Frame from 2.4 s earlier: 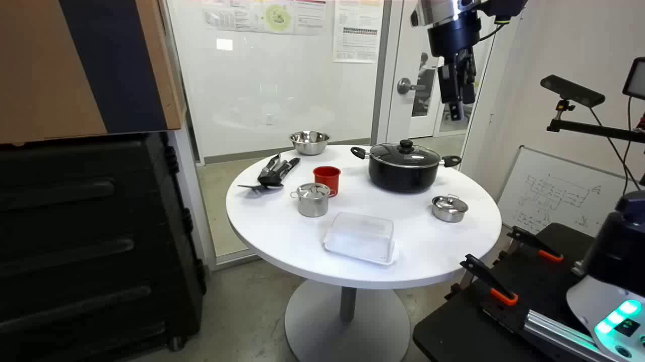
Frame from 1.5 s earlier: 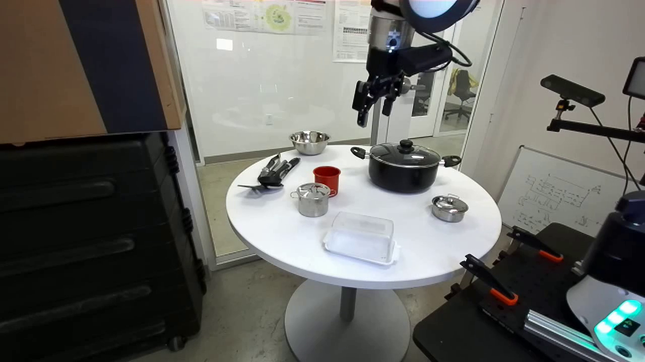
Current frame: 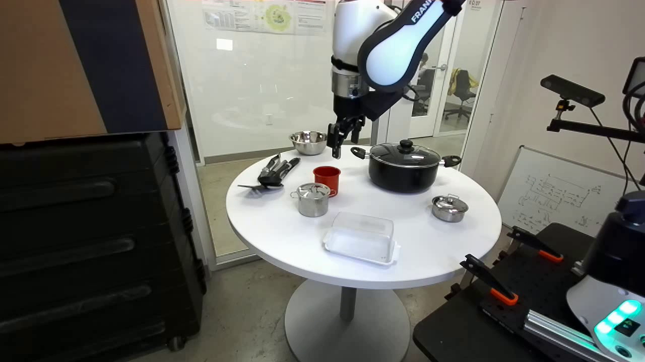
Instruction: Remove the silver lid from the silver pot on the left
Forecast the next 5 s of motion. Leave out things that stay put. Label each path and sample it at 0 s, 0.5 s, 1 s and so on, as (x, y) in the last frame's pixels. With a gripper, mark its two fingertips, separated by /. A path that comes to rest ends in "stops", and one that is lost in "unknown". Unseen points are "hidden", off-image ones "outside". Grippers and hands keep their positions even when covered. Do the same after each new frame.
gripper: (353, 143)/(336, 157) (332, 159)/(314, 172) (328, 163)/(310, 176) (328, 173)/(310, 186) (329, 174)/(311, 187) (322, 181)/(304, 194) (320, 180)/(302, 192) (318, 180)/(300, 192) (325, 181)/(307, 194) stops

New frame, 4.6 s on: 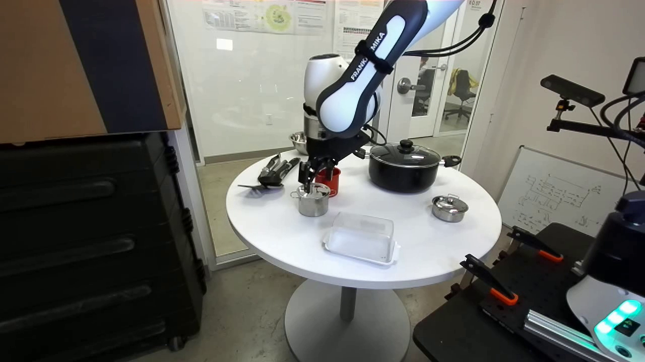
silver lid: (313, 190) (313, 190) (314, 190) (315, 190) (314, 185) (320, 179) (341, 183) (364, 192) (359, 205) (350, 210) (342, 213)
gripper: (327, 180)/(309, 193) (329, 179)/(310, 192) (325, 184)/(313, 192) (319, 189)/(318, 189) (317, 188)/(317, 188) (319, 172)/(319, 172) (343, 182)/(342, 182) (369, 191)/(369, 191) (364, 204)/(364, 204) (344, 213)/(344, 214) (346, 208)/(339, 218)

